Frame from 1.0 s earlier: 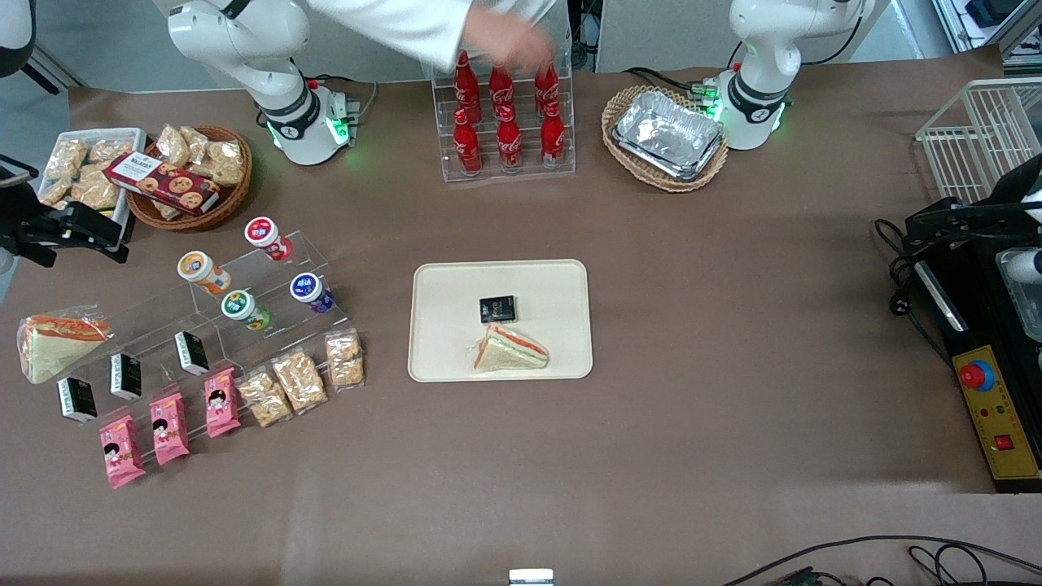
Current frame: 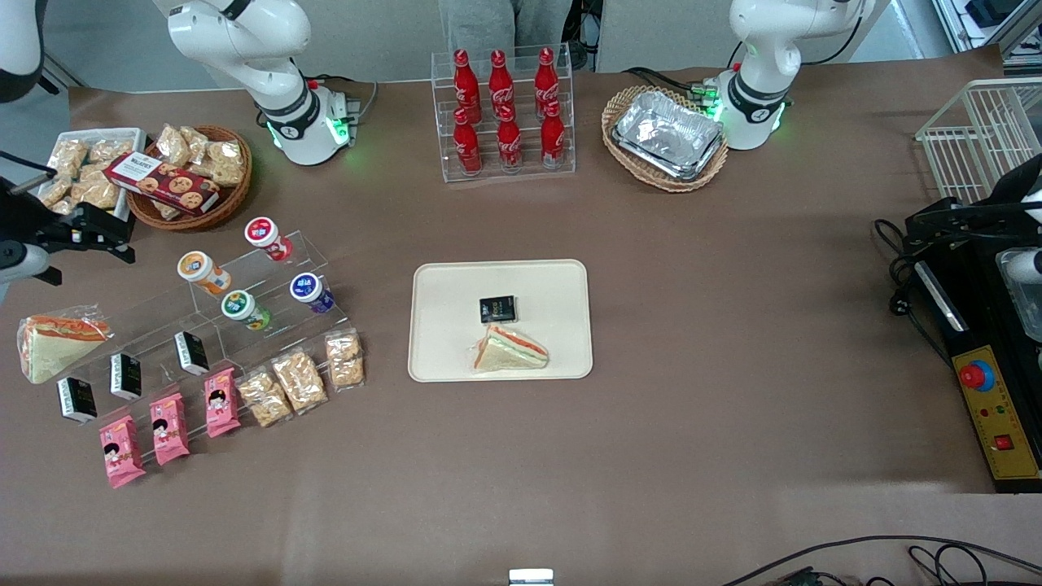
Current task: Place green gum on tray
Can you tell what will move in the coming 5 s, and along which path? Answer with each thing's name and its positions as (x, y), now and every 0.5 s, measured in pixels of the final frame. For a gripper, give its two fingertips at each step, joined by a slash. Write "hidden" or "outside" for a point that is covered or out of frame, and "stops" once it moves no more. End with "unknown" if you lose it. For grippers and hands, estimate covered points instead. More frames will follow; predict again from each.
green gum bottle: (246, 309) (246, 309) (246, 309) (246, 309) (246, 309) (246, 309) (243, 311) (219, 313) (154, 286) (155, 257) (285, 242)
gripper: (68, 277)/(134, 257) (129, 308)/(186, 288) (190, 315)/(239, 297) (210, 325)/(257, 306) (222, 322)/(266, 304) (217, 320)/(261, 302) (230, 316)/(256, 305) (211, 319)/(238, 307) (140, 293)/(174, 279) (111, 252)/(150, 240) (279, 226)/(316, 225)

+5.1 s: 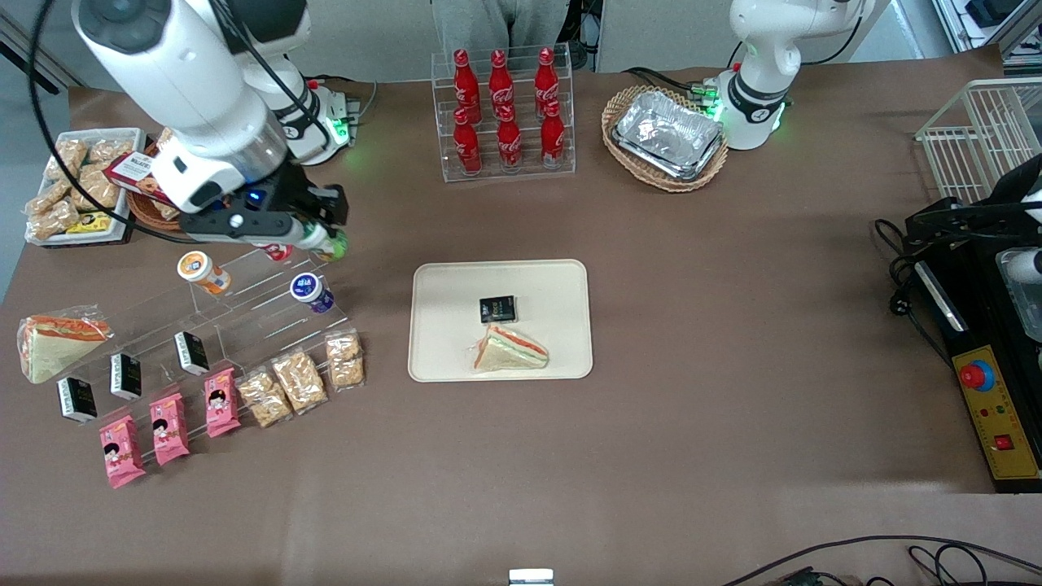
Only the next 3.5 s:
green gum bottle: (319, 239) (390, 285) (416, 290) (434, 294) stops
gripper: (299, 230)/(335, 231) (371, 275)/(401, 279) (402, 278)/(428, 283) (419, 288)/(443, 295) (419, 288)/(445, 296) (414, 284)/(453, 296) (412, 288)/(451, 300) (380, 263)/(428, 273)

